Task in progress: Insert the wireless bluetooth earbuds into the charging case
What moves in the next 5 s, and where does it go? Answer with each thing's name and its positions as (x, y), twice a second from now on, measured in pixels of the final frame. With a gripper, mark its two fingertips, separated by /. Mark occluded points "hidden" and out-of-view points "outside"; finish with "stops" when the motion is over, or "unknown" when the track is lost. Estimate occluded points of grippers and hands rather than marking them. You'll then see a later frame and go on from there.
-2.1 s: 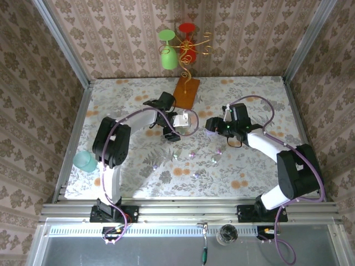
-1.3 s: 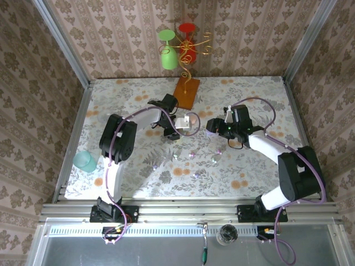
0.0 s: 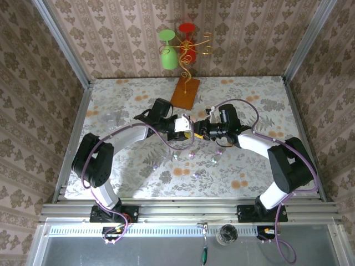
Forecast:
mint green charging case: (185, 131) (185, 131) (185, 131) (186, 131) (187, 126) (187, 119) (185, 120) (183, 120) stops
robot's left gripper: (189, 128)/(189, 136) (188, 130)/(189, 137) (188, 129)/(189, 137) (189, 129)/(189, 136) (181, 122)/(186, 140) (176, 109)/(183, 128) (179, 112)/(183, 129) (182, 117)/(184, 130) stops
robot's right gripper: (190, 130)/(193, 132) (190, 129)/(194, 131) (191, 129)/(194, 131) (191, 129)/(193, 131) (193, 127)/(195, 129) (191, 118)/(191, 120) (186, 119)/(186, 122) stops

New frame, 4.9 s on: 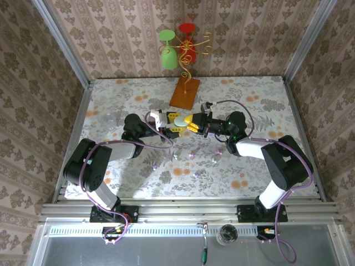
mint green charging case: (181, 121) (181, 121) (180, 126) (180, 131) stops
robot's left gripper: (184, 119)/(185, 128) (184, 120)/(185, 127) (182, 124)/(183, 131) (182, 131)/(182, 138) (182, 133)/(183, 139) (182, 132)/(183, 139) (182, 133)/(183, 140) stops
robot's right gripper: (185, 120)/(185, 122) (185, 120)/(185, 122) (191, 117)/(192, 123) (185, 136)/(193, 128) (184, 138)/(193, 126) (183, 135)/(194, 123) (184, 128)/(197, 117) (190, 126)/(202, 117) (180, 142)/(188, 127) (182, 136)/(191, 124) (184, 128)/(194, 118)

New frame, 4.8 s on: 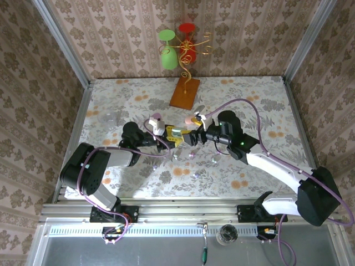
robot's left gripper: (181, 132)/(182, 139) (181, 136)/(181, 142) (184, 139)/(183, 146) (184, 141)/(183, 147) (185, 138)/(183, 149) (186, 133)/(184, 148) (186, 133)/(185, 144) (186, 134)/(185, 144) (186, 134)/(185, 143) (186, 136)/(186, 143) (183, 133)/(183, 139)
robot's right gripper: (182, 131)/(192, 120) (182, 127)/(190, 118) (180, 131)/(183, 124) (181, 130)/(182, 129) (184, 128)/(185, 127) (184, 127)/(185, 125) (185, 126)/(186, 124) (185, 126)/(185, 125) (184, 127)/(185, 125) (184, 127)/(185, 125) (183, 129)/(192, 115)

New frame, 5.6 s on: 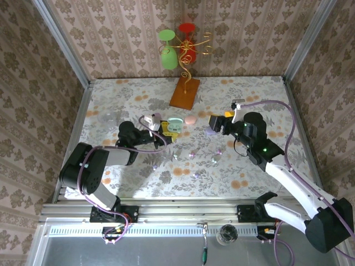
mint green charging case: (175, 125) (168, 122) (162, 119) (161, 119) (161, 119) (162, 120) (170, 123) (176, 129) (179, 132) stops
mint green earbud: (214, 161) (214, 161) (214, 161) hidden hidden hidden hidden hidden (181, 133) stops
robot's left gripper: (176, 127)/(178, 134) (171, 124)/(174, 131) (162, 120)/(165, 127) (162, 120)/(165, 127) (162, 120)/(165, 127) (162, 121)/(165, 127) (170, 125)/(173, 131) (178, 129)/(179, 137) (181, 134)/(182, 141) stops
robot's right gripper: (211, 115)/(224, 113) (209, 146)/(220, 146) (208, 156)/(218, 153) (211, 158)/(218, 155) (215, 159)/(219, 157) (215, 156)/(218, 155) (205, 145)/(207, 144) (188, 135)/(190, 134) (183, 132)/(184, 131) stops

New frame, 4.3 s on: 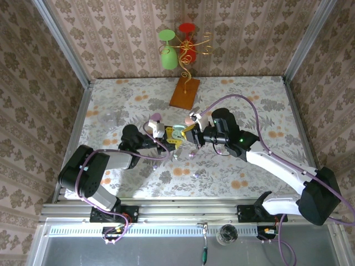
mint green charging case: (179, 132) (179, 132) (179, 131) (173, 126) (167, 121) (165, 119) (163, 117) stops
mint green earbud: (181, 133) (181, 133) (181, 133) (175, 128) (169, 123) (167, 122) (166, 120) (166, 120) stops
mint green earbud: (176, 157) (176, 157) (176, 157) (176, 157) (176, 157) (176, 157) (176, 157) (175, 157) (177, 157) (179, 156) (185, 147)
robot's left gripper: (181, 133)/(182, 141) (181, 133)/(182, 140) (180, 132)/(181, 140) (179, 131)/(181, 138) (166, 122)/(169, 128) (164, 119)/(167, 126) (164, 118)/(167, 125) (164, 118)/(167, 126) (165, 119)/(167, 126) (166, 119)/(168, 126) (165, 116)/(169, 123)
robot's right gripper: (184, 132)/(184, 131) (183, 132)/(184, 131) (184, 134)/(185, 132) (183, 133)/(189, 127) (193, 130)/(201, 129) (179, 144)/(187, 144) (173, 150)/(180, 150) (172, 154)/(177, 154) (172, 155)/(176, 155) (173, 156)/(175, 156) (185, 143)/(187, 143)

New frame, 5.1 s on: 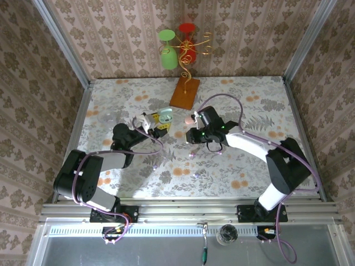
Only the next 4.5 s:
mint green charging case: (165, 116) (172, 119) (175, 121) (175, 121) (175, 121) (174, 121) (174, 120) (175, 121) stops
mint green earbud: (168, 117) (174, 120) hidden hidden hidden hidden hidden (177, 122) hidden hidden
mint green earbud: (187, 142) (181, 127) (175, 122) (173, 123) (172, 123) (172, 123) (171, 123) (172, 124) (172, 125) hidden
robot's left gripper: (166, 116)/(170, 123) (172, 119)/(177, 125) (175, 121)/(180, 127) (175, 121)/(180, 128) (175, 121)/(180, 127) (175, 120)/(180, 127) (174, 119)/(179, 125) (174, 121)/(179, 127) stops
robot's right gripper: (187, 138)/(189, 138) (185, 122)/(187, 121) (175, 121)/(177, 120) (173, 120)/(175, 119) (173, 121)/(175, 120) (172, 121)/(176, 120) (174, 119)/(180, 118) (167, 109)/(173, 107) (170, 117)/(177, 115) (182, 115)/(191, 118)

